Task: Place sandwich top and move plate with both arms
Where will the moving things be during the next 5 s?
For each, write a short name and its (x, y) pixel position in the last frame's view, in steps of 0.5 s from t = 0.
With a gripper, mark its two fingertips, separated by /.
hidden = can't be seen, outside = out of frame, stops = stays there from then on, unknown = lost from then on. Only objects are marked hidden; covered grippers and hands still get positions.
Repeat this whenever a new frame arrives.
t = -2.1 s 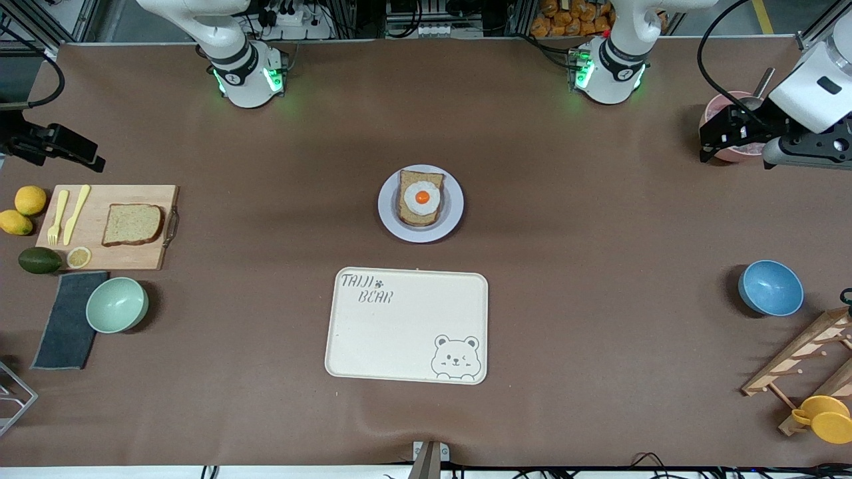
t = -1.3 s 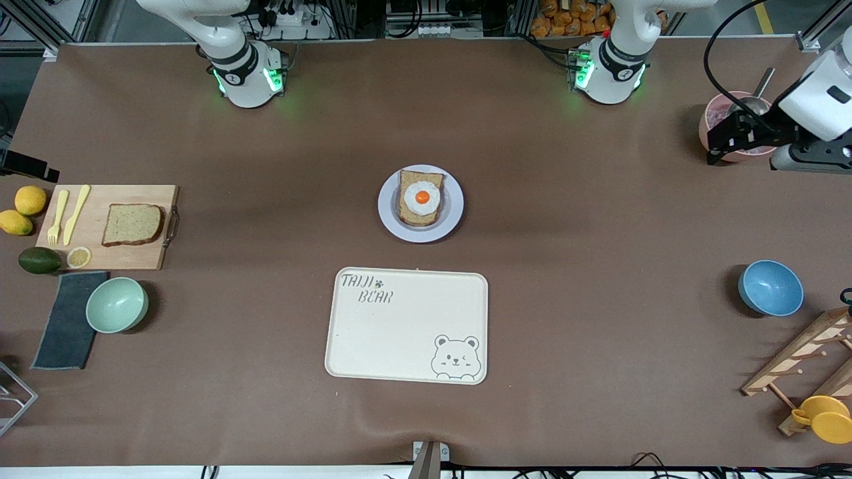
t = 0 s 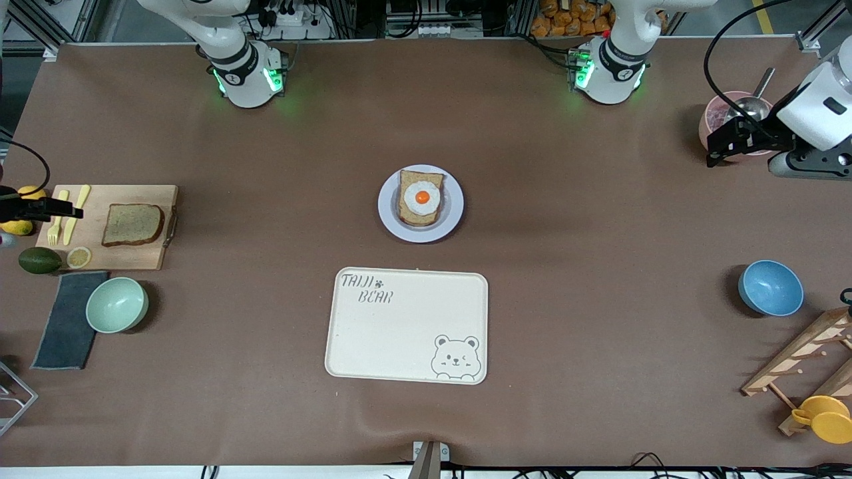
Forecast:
plain bread slice: (132, 224) (132, 224) (132, 224) (132, 224) (132, 224) (144, 229) (170, 234) (242, 229) (314, 225) (379, 218) (412, 201)
robot's left gripper: (710, 163)/(766, 167) (696, 164)/(749, 169) (641, 198)/(684, 205) (602, 226)/(644, 235) (595, 228)/(635, 238) (577, 229)/(615, 238) (550, 230)/(581, 241) (530, 228)/(557, 239) (510, 224)/(533, 235) (490, 223)/(512, 234) (473, 218)/(493, 228)
robot's right gripper: (49, 217)/(79, 213) (68, 229)/(91, 224) (89, 234)/(109, 228) (106, 229)/(113, 227) (108, 229)/(111, 228) (117, 233)/(119, 232) (145, 239)/(146, 238) (224, 243)/(225, 243) (295, 241)/(298, 240) (356, 221)/(358, 220) (387, 204)/(389, 203)

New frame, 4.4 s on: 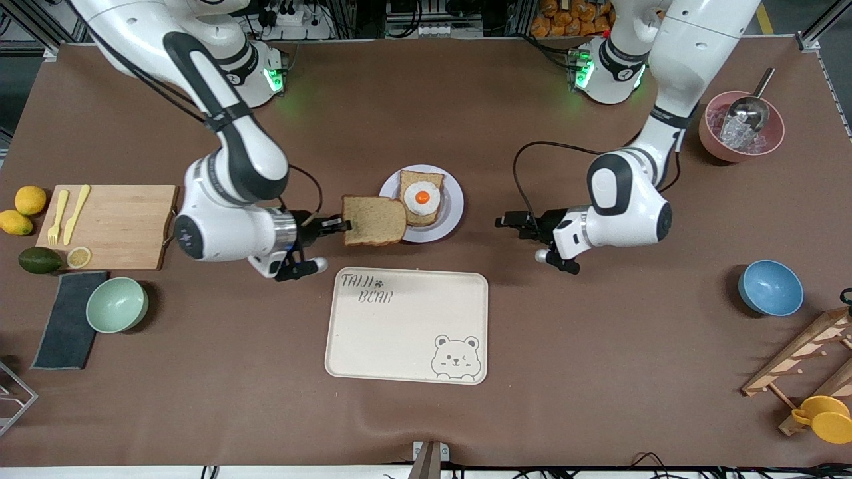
plain bread slice: (374, 221) (408, 203) (423, 203) (423, 204) (423, 204) (423, 204) (423, 204) (422, 204) (419, 204) (416, 205) (411, 207)
robot's left gripper: (495, 223)/(518, 234) (474, 220)/(496, 230) (462, 212)/(482, 220) (462, 214)/(481, 220) (459, 210)/(479, 215) (455, 206)/(475, 214) (454, 202)/(473, 211) (452, 200)/(471, 209) (451, 202)/(461, 207) (451, 201)/(453, 202) (447, 203)/(449, 204)
robot's right gripper: (348, 225)/(350, 224) (382, 205)/(384, 204) (398, 206)/(401, 205) (387, 205)/(406, 203) (326, 209)/(356, 209) (234, 222)/(264, 225) (159, 214)/(194, 219) (72, 168)/(121, 172) (30, 175)/(84, 180) (16, 178)/(74, 184) (15, 178)/(73, 184)

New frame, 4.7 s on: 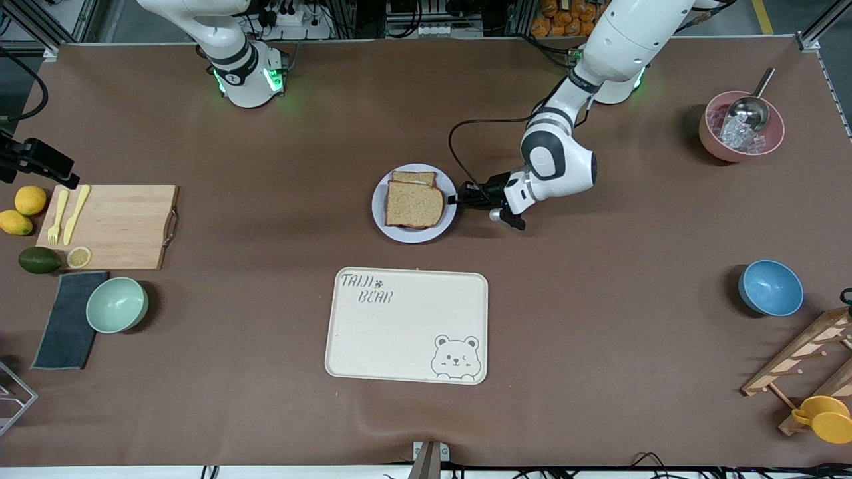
plain bread slice: (414, 205) (409, 209) (406, 211) (405, 219) (401, 234) (399, 252) (400, 275) (401, 302) (404, 318) (407, 323) (411, 328)
round white plate: (414, 204) (410, 206) (410, 207) (408, 214) (402, 228) (399, 247) (399, 271) (401, 298) (404, 312) (407, 317) (411, 323)
bread slice with fried egg: (413, 198) (409, 201) (409, 202) (407, 208) (400, 223) (396, 240) (396, 263) (397, 290) (398, 304) (402, 309) (406, 314)
robot's left gripper: (449, 201)/(451, 202) (446, 205)/(447, 206) (443, 210)/(444, 211) (442, 215)/(442, 215) (442, 225)/(442, 225) (444, 245)/(444, 246) (442, 260)/(442, 261) (442, 288)/(443, 289) (445, 304)/(445, 305) (447, 309)/(448, 309) (446, 307)/(449, 312)

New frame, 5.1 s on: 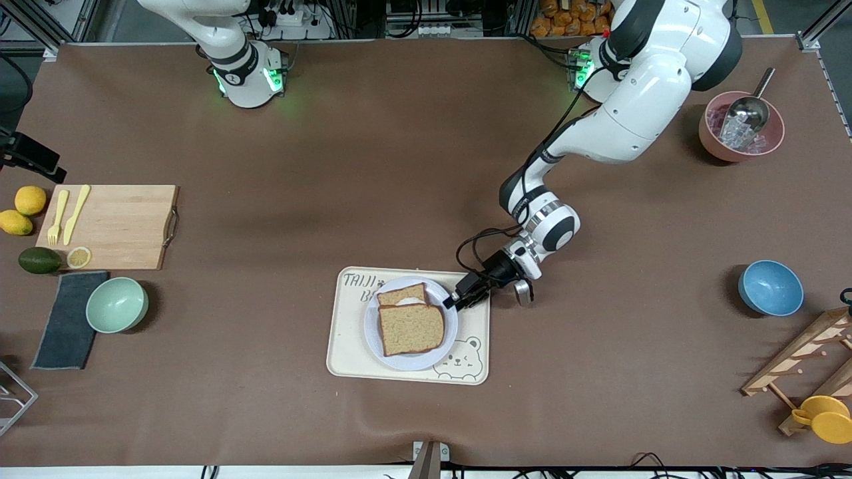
robot's left gripper: (446, 307)/(450, 312) (459, 312)/(467, 322) (468, 315)/(481, 320) (483, 314)/(502, 319) (500, 316)/(526, 323) (531, 314)/(560, 326) (551, 315)/(581, 329) (565, 318)/(596, 333) (582, 314)/(614, 330) (605, 298)/(638, 314) (625, 284)/(657, 301)

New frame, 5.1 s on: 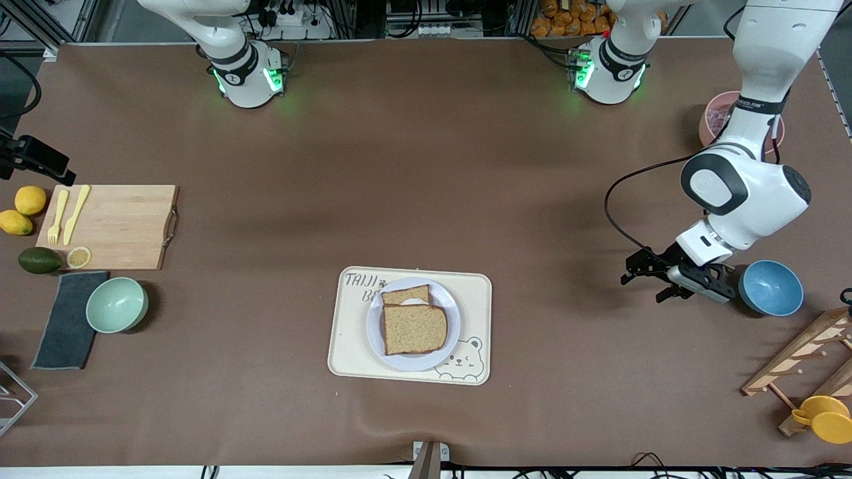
robot's left gripper: (624, 283)/(656, 300) (624, 281)/(658, 297) (629, 272)/(664, 289) (656, 254)/(697, 267) (687, 209)/(734, 213) (694, 179)/(745, 185) (686, 169)/(738, 177) (708, 171)/(762, 177) stops
robot's right gripper: (12, 174)/(70, 180) (10, 177)/(68, 183) (8, 178)/(66, 185) (8, 180)/(66, 186) (12, 181)/(71, 186) (13, 181)/(72, 186) (22, 184)/(80, 188) (51, 174)/(108, 176) (44, 170)/(101, 173) (52, 172)/(108, 174) (59, 173)/(109, 175)

